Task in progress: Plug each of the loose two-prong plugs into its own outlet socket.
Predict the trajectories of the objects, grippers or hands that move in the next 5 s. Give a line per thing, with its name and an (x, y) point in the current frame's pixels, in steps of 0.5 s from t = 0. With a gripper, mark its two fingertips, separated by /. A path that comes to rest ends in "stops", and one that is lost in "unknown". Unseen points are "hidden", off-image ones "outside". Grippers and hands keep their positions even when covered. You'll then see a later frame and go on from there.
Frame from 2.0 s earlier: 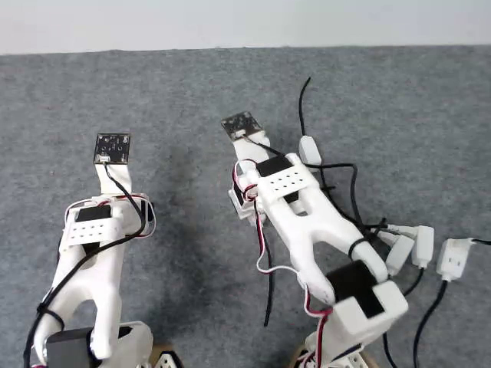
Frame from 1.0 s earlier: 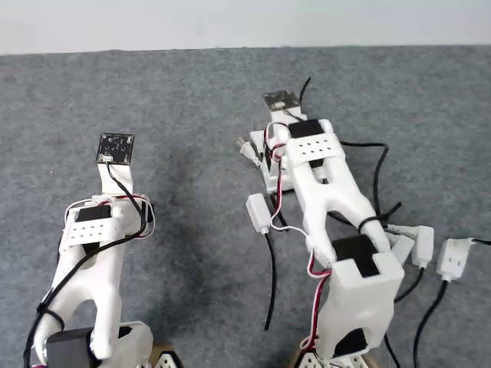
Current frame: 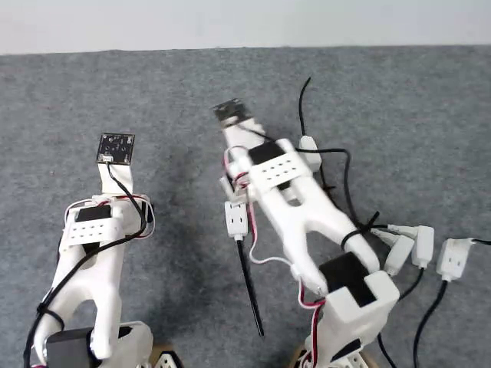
white two-prong plug with black cord: hidden hidden (261, 146) (262, 160) (265, 185) (268, 209) (269, 214) (270, 207) (256, 195) (218, 249) (226, 246)
right gripper: (242, 199)/(262, 191) (254, 204)/(273, 197) (267, 209)/(283, 203) (273, 208)/(288, 202) (274, 203)/(290, 198) (276, 198)/(291, 193) (257, 205)/(276, 202) (259, 209)/(277, 206) (258, 198)/(266, 195) (234, 252)/(232, 243) (235, 238)/(236, 227)

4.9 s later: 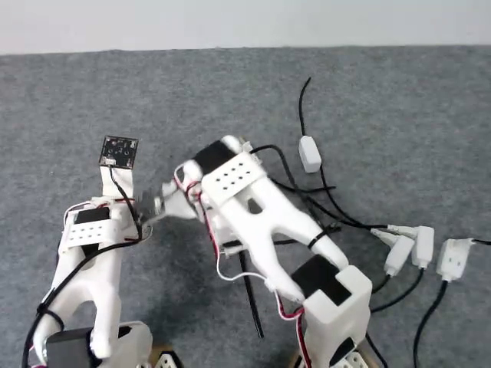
white two-prong plug with black cord: (224, 246) (235, 248) (235, 248) (235, 248) (235, 248) (235, 248) (235, 248) (235, 248) (234, 251) stops
right gripper: (236, 248)/(234, 237) (229, 197)/(243, 188) (267, 215)/(282, 222) (253, 233)/(270, 239) (267, 237)/(285, 243) (285, 237)/(301, 244) (299, 235)/(313, 244) (310, 234)/(322, 243) (315, 228)/(323, 235) (320, 216)/(331, 220) (295, 230)/(310, 233)

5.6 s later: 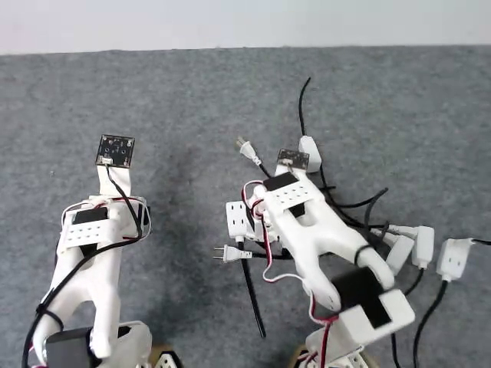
white two-prong plug with black cord: (233, 254) (233, 254) (233, 254) (233, 254) (234, 254) (238, 248) (238, 248) (239, 247) (244, 247) (252, 251) (268, 258)
right gripper: (265, 247)/(285, 248) (269, 249)/(289, 248) (273, 258)/(288, 248) (278, 266)/(288, 250) (288, 264)/(295, 248) (295, 257)/(300, 240) (275, 260)/(279, 242) (260, 261)/(264, 244) (267, 257)/(271, 246) (284, 252)/(284, 243) (298, 249)/(294, 240)

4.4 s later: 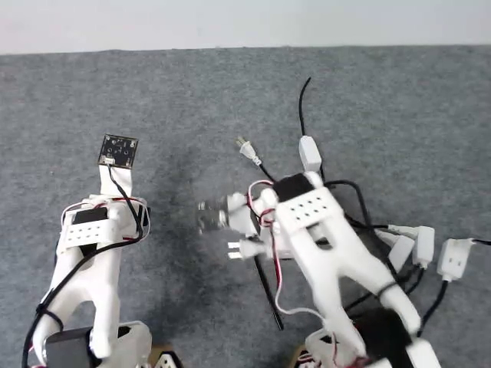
white two-prong plug with black cord: (249, 249) (264, 257) (274, 261) (274, 261) (274, 261) (274, 261) (271, 254) (283, 258) (294, 262) (306, 267) (307, 266)
right gripper: (282, 253)/(282, 244) (295, 250)/(292, 240) (296, 246)/(296, 240) (278, 240)/(291, 243) (277, 237)/(293, 245) (282, 246)/(296, 254) (282, 238)/(291, 244) (288, 241)/(298, 243) (295, 244)/(305, 242) (302, 247)/(312, 241) (299, 256)/(315, 249)

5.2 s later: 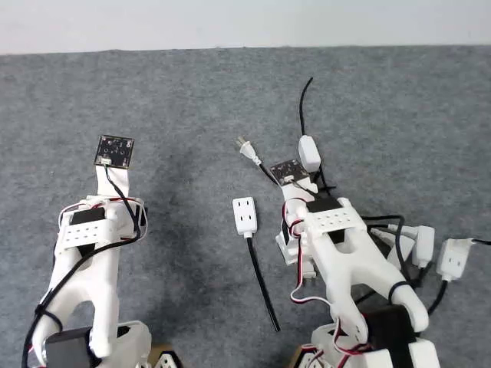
white outlet socket with black cord: (245, 216) (245, 216) (245, 216) (245, 216) (245, 216) (245, 216) (245, 216) (245, 216) (245, 217) (246, 223) (244, 228)
white two-prong plug with black cord: (308, 265) (308, 265) (314, 256) (294, 239) (246, 233) (234, 236) (242, 210) (242, 207) (243, 210) (244, 216) (239, 222)
left gripper: (129, 218)/(146, 217) (129, 218)/(146, 217) (134, 220)/(150, 224) (140, 226)/(154, 234) (148, 237)/(159, 248) (153, 242)/(164, 255) stops
right gripper: (298, 259)/(316, 252) (301, 261)/(317, 255) (307, 252)/(323, 245) (286, 237)/(302, 230) (238, 235)/(253, 225) (227, 237)/(241, 228) (236, 209)/(252, 203) (236, 207)/(252, 201) (236, 210)/(253, 204) (237, 217)/(252, 210) (233, 224)/(248, 215)

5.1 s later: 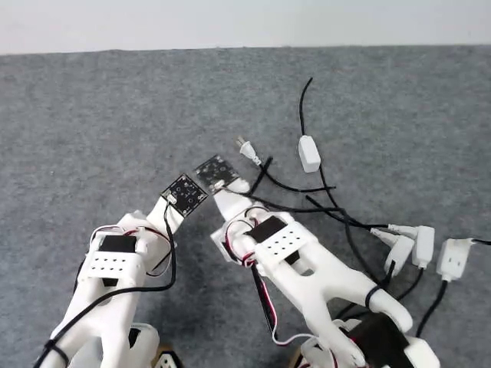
white outlet socket with black cord: (244, 229) (248, 226) (301, 218) (383, 211) (387, 214) (381, 212) (377, 211) stops
white two-prong plug with black cord: (238, 224) (242, 216) (299, 203) (387, 193) (396, 197) hidden hidden hidden (372, 192) stops
white outlet socket with black cord: (310, 153) (310, 153) (310, 153) (310, 153) (310, 153) (310, 153) (310, 153) (290, 151) (272, 155) (262, 187) (251, 219)
left gripper: (151, 241)/(163, 253) (151, 241)/(163, 253) (151, 241)/(163, 253) (151, 241)/(163, 253) (149, 239)/(166, 249) (144, 233)/(174, 239) (140, 227)/(182, 229) (143, 228)/(183, 239) (145, 229)/(185, 246) (144, 232)/(191, 240) (142, 235)/(197, 234)
right gripper: (232, 225)/(247, 216) (236, 217)/(251, 209) (293, 203)/(309, 199) (380, 192)/(397, 195) (371, 189)/(392, 191) (331, 170)/(354, 169) (297, 159)/(323, 156) (279, 153)/(303, 149) (262, 154)/(283, 150) (249, 185)/(270, 179) (236, 215)/(257, 207)

